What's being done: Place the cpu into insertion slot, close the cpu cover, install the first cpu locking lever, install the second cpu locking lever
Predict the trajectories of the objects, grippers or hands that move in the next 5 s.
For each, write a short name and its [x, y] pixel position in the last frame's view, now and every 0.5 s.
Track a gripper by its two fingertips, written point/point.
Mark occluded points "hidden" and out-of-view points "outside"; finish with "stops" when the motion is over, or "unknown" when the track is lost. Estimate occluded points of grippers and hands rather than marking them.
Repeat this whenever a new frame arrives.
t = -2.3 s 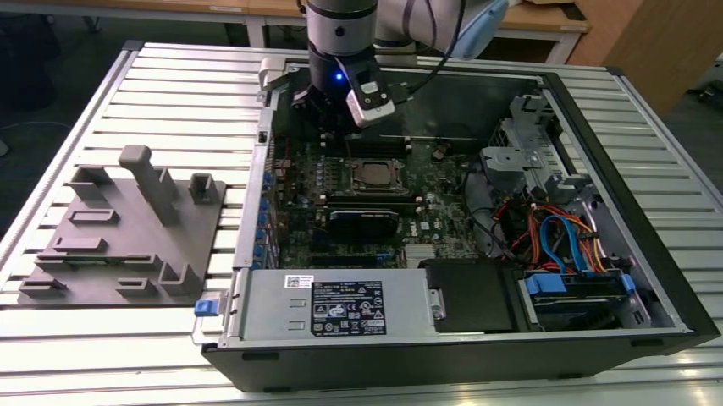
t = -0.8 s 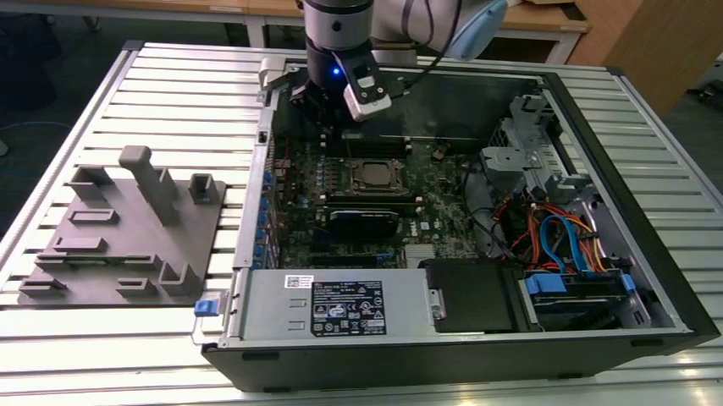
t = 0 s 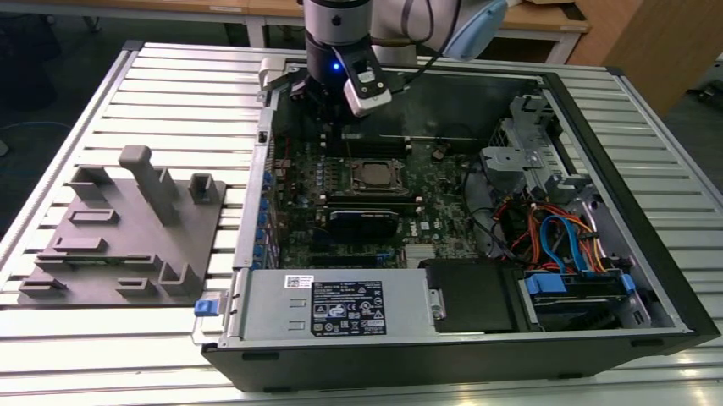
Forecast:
metal CPU locking lever: [347, 143] [347, 143] [348, 143] [350, 142] [361, 146] [370, 149] stops
gripper: [336, 147]/[336, 147] [336, 144]/[336, 144] [339, 144]/[338, 144] [344, 144]/[344, 144] [350, 144]/[350, 144] [356, 144]/[356, 144] [357, 144]/[357, 144] [360, 145]/[360, 145] [364, 146]/[364, 146] stops

